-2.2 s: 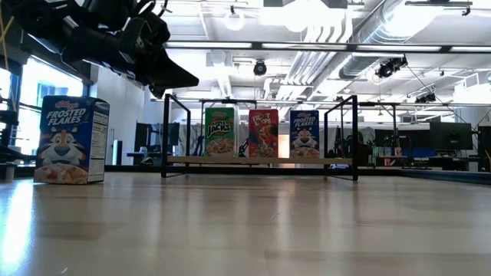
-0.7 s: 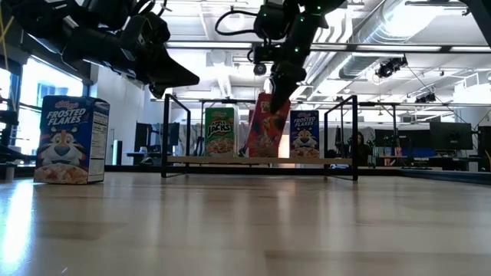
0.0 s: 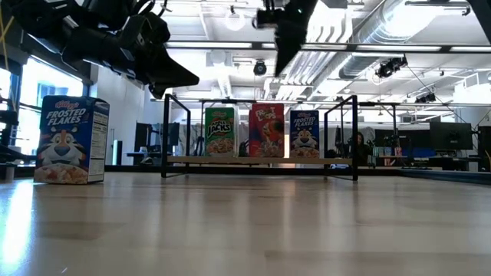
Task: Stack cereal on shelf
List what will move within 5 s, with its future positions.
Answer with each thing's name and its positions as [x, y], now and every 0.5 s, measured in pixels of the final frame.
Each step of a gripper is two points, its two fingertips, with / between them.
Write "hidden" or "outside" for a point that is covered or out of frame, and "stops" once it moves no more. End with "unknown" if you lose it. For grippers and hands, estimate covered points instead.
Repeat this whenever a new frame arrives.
robot's left gripper: [199, 82]/[199, 82] [199, 82]/[199, 82] [199, 83]/[198, 83] [198, 84]/[198, 84] [198, 88]/[198, 87] [207, 80]/[208, 79] [237, 101]/[237, 101] [246, 107]/[246, 107] [250, 100]/[251, 100] [229, 54]/[229, 54] [151, 50]/[154, 42]
robot's right gripper: [276, 77]/[276, 77] [287, 129]/[287, 128] [274, 130]/[274, 130] [288, 131]/[288, 131] [284, 122]/[284, 122] [264, 88]/[264, 88] [269, 70]/[269, 70] [269, 66]/[269, 66] [271, 67]/[271, 67] [268, 61]/[268, 61] [289, 58]/[289, 58]

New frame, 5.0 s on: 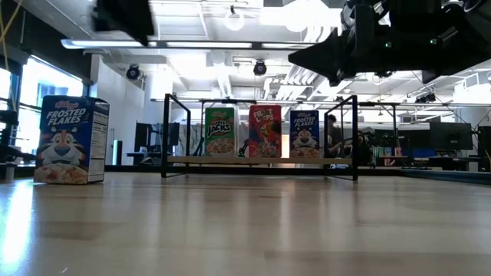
green Apple Jacks box: hidden hidden hidden hidden [1, 175] [7, 159] [92, 154] [148, 158] [149, 158] [144, 137] [139, 110]
robot's left gripper: [151, 50]/[154, 42] outside outside outside outside outside [24, 200]/[26, 197] [71, 53]/[72, 53] [80, 65]/[80, 65] [58, 44]/[58, 44] [69, 0]/outside
robot's right gripper: [289, 58]/[289, 58] [290, 48]/[290, 48] [293, 40]/[293, 40] [293, 33]/[293, 33] [293, 35]/[293, 35] [294, 36]/[294, 36] [294, 37]/[294, 37] [279, 50]/[275, 60] [207, 52]/[217, 85] [165, 117]/[195, 139] [172, 148]/[187, 156]

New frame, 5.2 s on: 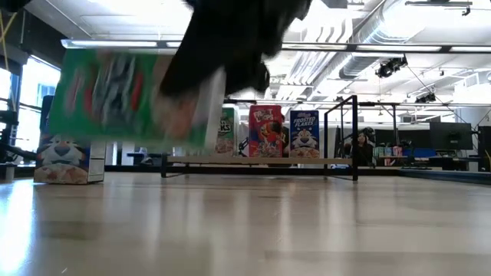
green Apple Jacks box: [137, 100] [239, 25] [257, 12] [250, 8] [244, 4] [243, 5] [239, 11] [211, 31] [213, 85] [214, 122] [213, 128]
robot's left gripper: outside outside outside outside outside outside [227, 2]/outside [207, 17]/[203, 5] [213, 76]/[211, 74] [218, 102]/[215, 103] [222, 100]/[219, 102]
robot's right gripper: [171, 102]/[183, 115] [268, 30]/[264, 46] [277, 10]/[270, 28] [258, 0]/[255, 17] [256, 1]/[253, 17] [256, 2]/[253, 18] [254, 10]/[254, 27] [267, 15]/[269, 27] [277, 36]/[277, 40] stops

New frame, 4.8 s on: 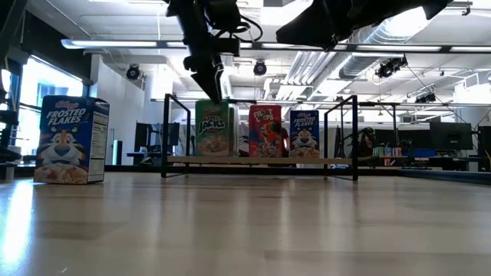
blue Frosted Flakes box: [72, 140] [72, 140] [72, 140] [72, 140] [72, 140] [72, 140] [72, 140] [72, 140] [72, 140] [72, 140] [106, 133]
robot's left gripper: [219, 101]/[216, 103] [221, 85]/[218, 87] [202, 99]/[202, 99] [210, 97]/[210, 97] [207, 98]/[207, 98] [202, 107]/[202, 107] [206, 106]/[206, 107] [198, 83]/[198, 83] [117, 46]/[112, 42] [85, 96]/[69, 92] [84, 118]/[67, 116]
robot's right gripper: [277, 35]/[277, 40] [277, 35]/[277, 40] [277, 36]/[277, 41] [278, 36]/[277, 41] [278, 37]/[278, 42] [278, 36]/[278, 41] [278, 38]/[278, 42] [282, 47]/[281, 51] [292, 47]/[288, 53] [295, 35]/[291, 42] [293, 36]/[289, 42]

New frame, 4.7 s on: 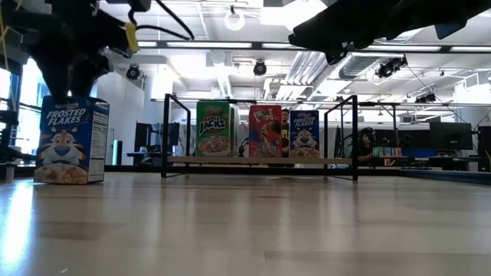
blue Frosted Flakes box: [72, 140] [129, 129] [186, 119] [243, 109] [251, 131] [240, 142] [237, 143] [237, 143] [237, 143] [236, 143] [259, 112]
robot's left gripper: [81, 109]/[63, 106] [94, 118]/[82, 115] [156, 86]/[153, 81] [233, 88]/[232, 84] [246, 116]/[246, 114] [257, 93]/[258, 87] [242, 21]/[242, 7] [207, 23]/[207, 14] [197, 35]/[197, 30] [175, 47]/[175, 45] [162, 62]/[162, 60]
robot's right gripper: [294, 34]/[290, 41] [292, 36]/[289, 43] [302, 23]/[298, 31] [325, 20]/[321, 28] [329, 28]/[325, 35] [333, 31]/[326, 44] [304, 28]/[298, 47] [261, 61]/[258, 77] [235, 97]/[236, 103] [242, 127]/[241, 132] [242, 119]/[241, 124]

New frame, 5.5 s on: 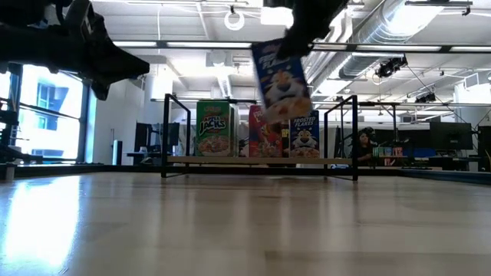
blue Frosted Flakes box: [282, 81] [310, 96] [307, 121] [306, 127] [306, 131] stops
robot's right gripper: [276, 62]/[273, 70] [305, 76]/[304, 79] [303, 103]/[303, 105] [301, 115]/[302, 115] [303, 122]/[305, 121] [309, 98]/[312, 97] [313, 104]/[313, 104] [313, 113]/[313, 113] [317, 95]/[317, 95] [329, 70]/[329, 70] [358, 80]/[358, 80]

